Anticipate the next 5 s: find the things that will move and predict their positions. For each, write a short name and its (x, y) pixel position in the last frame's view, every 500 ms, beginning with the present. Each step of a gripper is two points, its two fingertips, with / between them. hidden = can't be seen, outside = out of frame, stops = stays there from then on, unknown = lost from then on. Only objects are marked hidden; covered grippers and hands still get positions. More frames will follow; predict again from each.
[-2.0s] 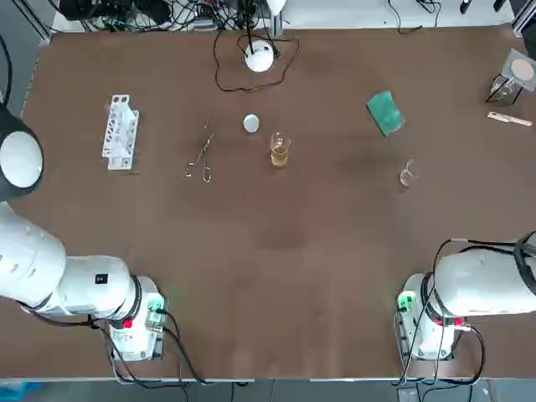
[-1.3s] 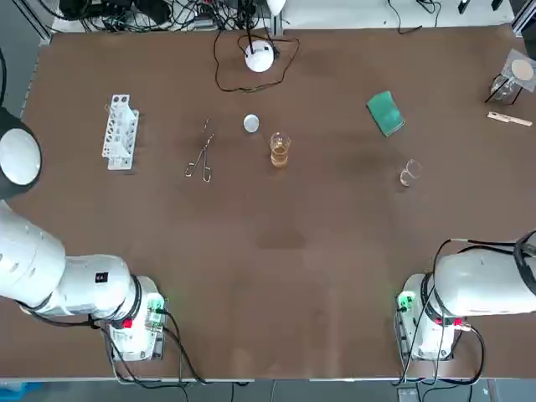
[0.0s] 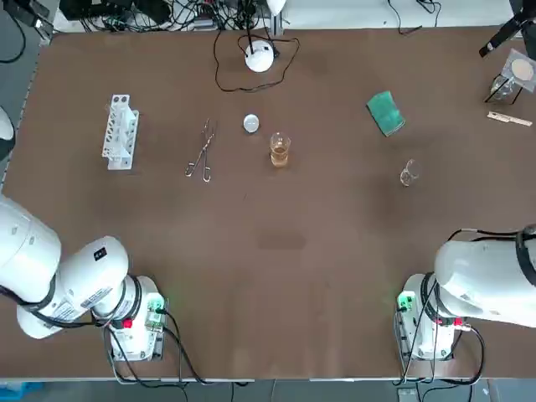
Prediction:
left gripper: (49, 12)/(47, 34) (68, 45)/(65, 69) (85, 69)/(81, 92) (100, 90)/(97, 112) (111, 103)/(108, 124) (116, 106)/(113, 122) (116, 107)/(115, 121) (118, 111)/(116, 121) (117, 112)/(116, 118) (117, 107)/(116, 113) (116, 102)/(115, 108)
right gripper: (481, 53)/(486, 55) (475, 74)/(473, 87) (463, 95)/(461, 114) (449, 116)/(450, 140) (437, 136)/(440, 162) (428, 153)/(432, 179) (420, 159)/(425, 186) (415, 159)/(420, 187) (408, 161)/(414, 190) (398, 164)/(406, 188) (397, 165)/(405, 188)

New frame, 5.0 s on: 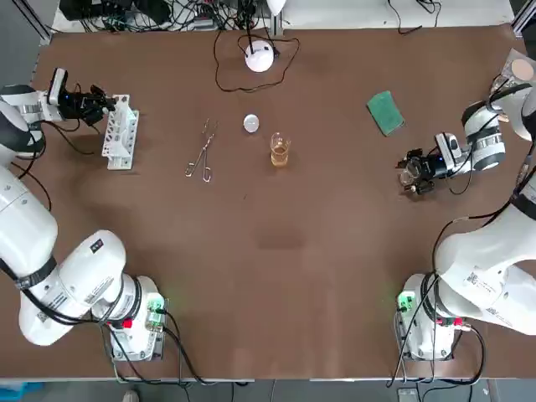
glass test tube: (113, 114) (113, 111) (110, 109) (109, 105) (109, 95) (118, 80) (154, 70) (193, 75) (202, 84) (214, 96) (229, 110)
small clear glass beaker: (410, 173) (410, 171) (408, 169) (399, 163) (382, 154) (363, 147) (347, 142) (334, 138) stops
left gripper: (116, 102)/(115, 108) (115, 99)/(113, 106) (111, 97)/(110, 103) (109, 93)/(108, 100) (107, 82)/(106, 89) (117, 67)/(116, 74) (157, 57)/(155, 64) (199, 59)/(198, 65) (209, 70)/(207, 76) (223, 84)/(221, 90) (240, 100)/(237, 106)
right gripper: (397, 165)/(405, 188) (397, 168)/(402, 185) (401, 161)/(402, 182) (392, 155)/(393, 176) (376, 147)/(376, 167) (357, 139)/(357, 159) (339, 137)/(340, 155) (327, 133)/(327, 152) stops

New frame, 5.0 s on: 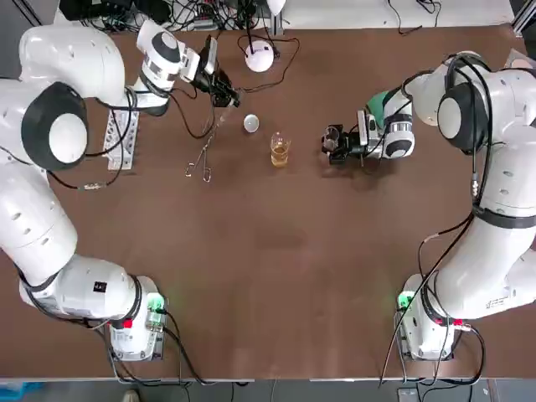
glass test tube: (229, 110) (240, 120) (245, 127) (248, 131) (249, 133) (251, 135) stops
left gripper: (240, 100)/(237, 106) (252, 111)/(249, 116) (258, 121)/(254, 126) (260, 125)/(257, 131) (262, 128)/(260, 134) (263, 131)/(261, 137) (263, 132)/(262, 138) (263, 133)/(262, 139) (264, 134)/(263, 140) stops

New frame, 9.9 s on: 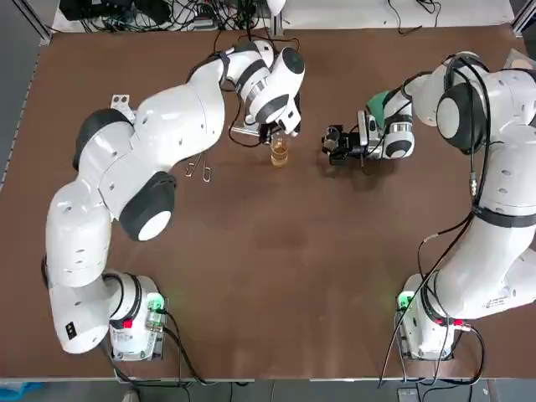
glass test tube: (253, 133) (250, 130) (234, 91) (204, 65) (167, 67) (126, 82) (119, 84) (111, 86) (106, 90) (105, 95) (106, 101)
small clear glass beaker: (331, 139) (330, 138) (327, 137) (320, 126) (305, 118) (292, 119) (284, 126) (276, 133) (273, 138) stops
left gripper: (265, 135)/(263, 142) (262, 131)/(260, 139) (239, 94)/(238, 101) (211, 67)/(209, 73) (176, 64)/(173, 70) (136, 74)/(134, 79) (125, 73)/(123, 79) (114, 72)/(112, 79) (106, 76)/(105, 83) (104, 83)/(103, 89) (105, 89)/(103, 96)
right gripper: (323, 134)/(324, 152) (322, 133)/(322, 151) (320, 131)/(319, 149) (312, 123)/(311, 138) (298, 116)/(295, 129) (286, 119)/(282, 129) (278, 126)/(274, 135) (270, 133)/(266, 141) (267, 139)/(262, 145) stops

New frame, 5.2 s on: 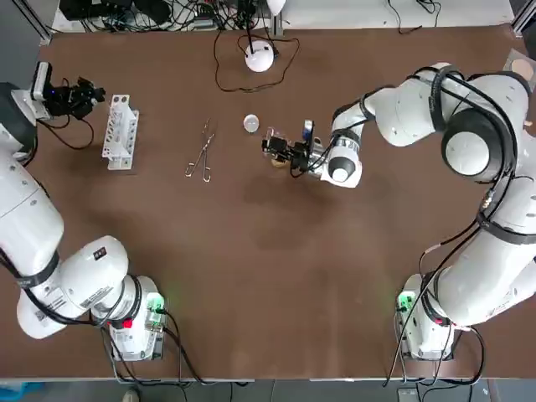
glass test tube: (106, 104) (106, 105) (108, 106) (110, 111) (113, 117) stops
left gripper: (105, 92)/(103, 99) (106, 93)/(105, 100) (108, 95)/(106, 101) (112, 99)/(111, 106) (116, 106)/(115, 113) (117, 108)/(116, 115) (118, 108)/(116, 118) (118, 104)/(115, 121) (117, 100)/(114, 125) (106, 93)/(101, 118) (87, 82)/(80, 108)
right gripper: (267, 139)/(263, 149) (268, 137)/(264, 149) (270, 135)/(265, 148) (271, 132)/(267, 148) (272, 131)/(268, 149) (273, 129)/(270, 151) (273, 127)/(271, 152) (274, 125)/(272, 150) (274, 122)/(272, 149) (276, 118)/(273, 147) (277, 116)/(273, 146)

